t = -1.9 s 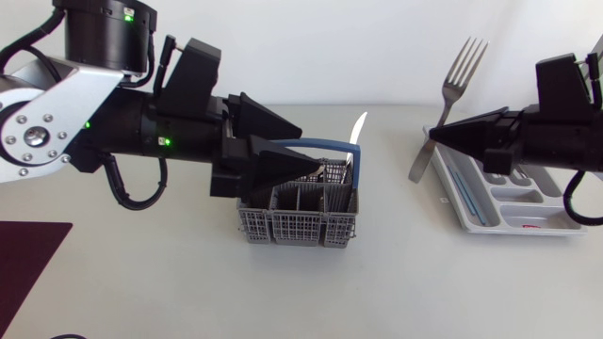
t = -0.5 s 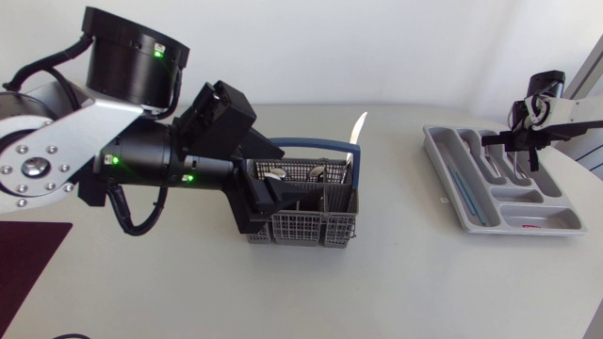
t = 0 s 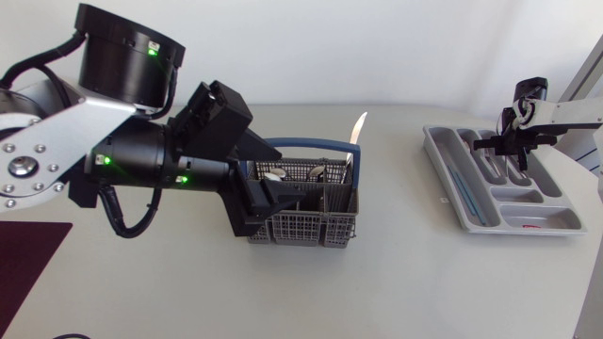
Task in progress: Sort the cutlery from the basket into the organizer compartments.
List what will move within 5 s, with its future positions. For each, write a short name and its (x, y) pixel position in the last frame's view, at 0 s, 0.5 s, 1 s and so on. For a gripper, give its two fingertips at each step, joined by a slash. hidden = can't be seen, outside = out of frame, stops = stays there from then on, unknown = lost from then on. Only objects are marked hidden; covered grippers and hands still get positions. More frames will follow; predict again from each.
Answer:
gray cutlery basket with blue handle: (298, 198) (298, 198) (298, 198) (298, 198) (297, 198) (298, 199) (307, 205) stops
metal table knife: (350, 157) (350, 157) (350, 157) (350, 157) (350, 159) (356, 170) (370, 193) (372, 193) (373, 192) (370, 189) (363, 185)
white plastic spoon: (279, 183) (279, 183) (279, 183) (279, 183) (279, 182) (282, 179) (295, 182) stops
metal spoon: (281, 179) (281, 179) (281, 179) (281, 179) (281, 178) (288, 176) (304, 180) stops
robot's left gripper: (281, 164)/(304, 208) (266, 153)/(291, 197) (236, 187)/(258, 228) (227, 214)/(244, 249) (237, 226)/(241, 232) (234, 213)/(235, 214) (240, 200)/(241, 201) (228, 199)/(230, 202) (232, 207)/(234, 210) stops
robot's right gripper: (506, 156)/(506, 156) (498, 161)/(510, 160) (467, 128)/(488, 124) (395, 138)/(412, 132) (364, 138)/(366, 138) (351, 164)/(351, 164) (371, 190)/(377, 187) (383, 199)/(393, 193) (373, 202)/(382, 198) (367, 192)/(371, 190) (355, 185)/(357, 184)

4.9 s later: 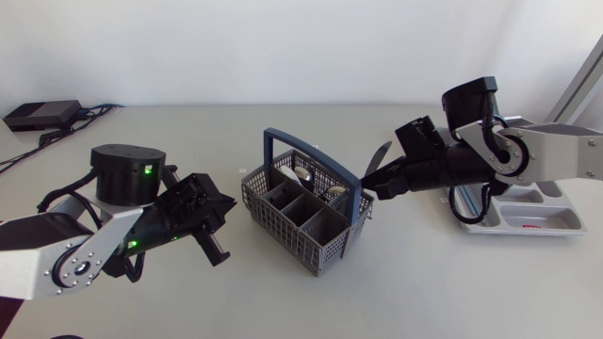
metal table knife: (364, 186) (365, 172) (410, 124) (509, 107) (555, 135) (551, 140) (543, 147) (541, 155) (537, 160) (526, 168) (524, 168)
robot's right gripper: (358, 186)/(361, 184) (359, 173)/(360, 173) (399, 110)/(399, 110) (508, 109)/(508, 109) (552, 127)/(552, 127) (550, 137)/(550, 137) (541, 139)/(541, 139) (535, 144)/(535, 144) (532, 151)/(534, 151) (517, 152)/(532, 150) (422, 155)/(436, 151)

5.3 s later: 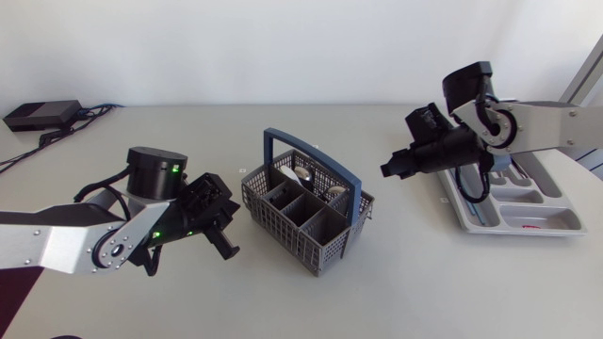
gray cutlery basket with blue handle: (307, 205) (309, 204) (306, 211) (303, 216) (303, 216) (303, 216) (300, 215) (295, 214) (292, 213) (291, 213) (289, 207)
white plastic spoon: (295, 182) (299, 180) (309, 187) (317, 193) (317, 193) (317, 193) (315, 192) (313, 190) (312, 189) stops
metal spoon: (304, 180) (310, 180) (318, 187) (324, 193) (324, 193) (324, 193) (323, 194) (321, 195) (319, 196) (318, 196) (314, 197)
robot's left gripper: (238, 213)/(239, 213) (254, 200)/(254, 200) (259, 185)/(259, 185) (233, 206)/(233, 206) (250, 288)/(250, 288) (264, 280)/(264, 280) (253, 256)/(253, 256) (243, 246)/(243, 246) (244, 260)/(244, 260) (262, 278)/(262, 278) (247, 249)/(247, 249)
robot's right gripper: (386, 171)/(391, 169) (369, 207)/(369, 207) (352, 240)/(352, 240) (370, 179)/(370, 179) (355, 157)/(355, 157) (345, 151)/(345, 151) (338, 157)/(338, 157) (340, 168)/(340, 168) (343, 170)/(343, 170) (341, 171)/(341, 171) (346, 180)/(346, 180)

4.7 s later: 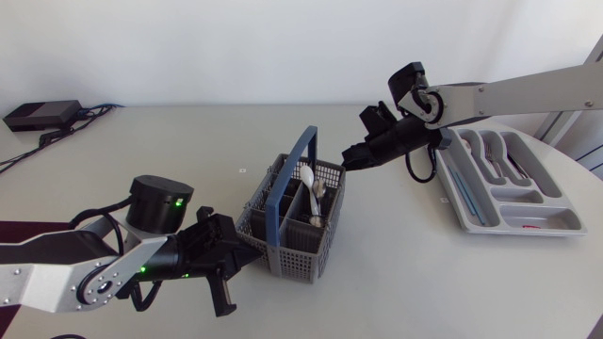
gray cutlery basket with blue handle: (290, 213) (287, 202) (286, 200) (293, 201) (301, 202) stops
white plastic spoon: (310, 189) (308, 186) (310, 189) (318, 193) (324, 193) (324, 193) (324, 192) (324, 190) stops
green plastic spoon: hidden hidden (322, 197) (328, 201) (334, 201) stops
robot's left gripper: (260, 261)/(260, 261) (239, 235)/(239, 235) (236, 212)/(236, 212) (245, 207)/(245, 207) (232, 206)/(232, 206) (262, 261)/(262, 261) (261, 244)/(261, 244) (260, 235)/(260, 235) (258, 239)/(258, 239) stops
robot's right gripper: (340, 171)/(340, 171) (349, 187)/(349, 187) (348, 209)/(348, 209) (362, 213)/(362, 213) (369, 183)/(369, 183) (360, 187)/(360, 187) (356, 183)/(356, 183) (345, 185)/(345, 185) (333, 193)/(339, 190) (327, 187)/(338, 183) (320, 183)/(331, 178)

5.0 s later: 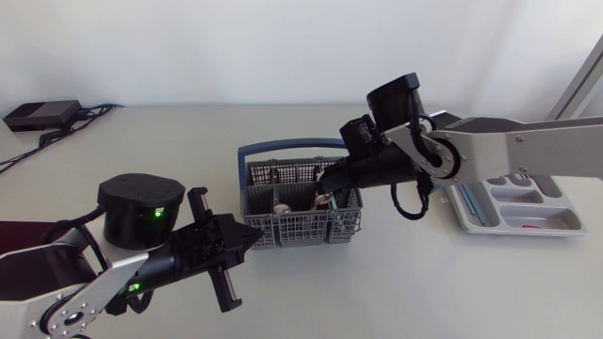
white plastic spoon: (320, 189) (313, 190) (310, 190) (309, 187) (310, 187) (301, 161) (387, 152) (469, 150) (534, 181) (557, 202) (549, 214)
robot's left gripper: (262, 241)/(262, 241) (261, 240)/(261, 240) (260, 241)/(260, 241) (261, 243)/(261, 243) (262, 243)/(262, 243) (261, 242)/(261, 242) (260, 242)/(260, 242) (283, 212)/(283, 212) (304, 198)/(306, 201) (317, 192)/(319, 194) (314, 187)/(318, 193)
robot's right gripper: (320, 183)/(331, 178) (309, 178)/(320, 173) (302, 184)/(313, 179) (303, 177)/(310, 173) (303, 174)/(303, 174) (292, 153)/(293, 153) (352, 118)/(352, 117) (473, 141)/(474, 141) (541, 176)/(542, 176) (553, 189)/(553, 189) (540, 205)/(543, 204)

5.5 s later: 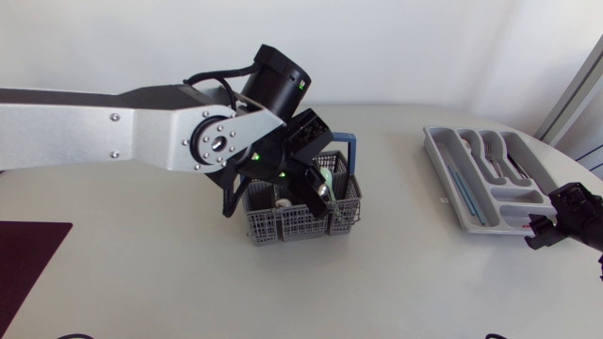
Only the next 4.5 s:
green plastic spoon: (331, 190) (331, 190) hidden hidden (324, 187) (326, 191) (329, 195) (330, 198) (330, 201) (329, 205)
robot's left gripper: (315, 183)/(320, 189) (316, 192)/(321, 198) (311, 183)/(319, 190) (306, 188)/(314, 196) (307, 189)/(316, 197) (314, 197)/(316, 199) (311, 203)/(311, 203) (322, 183)/(322, 183) (316, 182)/(316, 182) (313, 184)/(313, 184)
robot's right gripper: (527, 218)/(551, 207) (530, 208)/(571, 187) (524, 212)/(566, 190) (522, 210)/(565, 187) (520, 212)/(564, 189) (519, 213)/(563, 190) (516, 215)/(559, 191) (504, 216)/(547, 190) stops

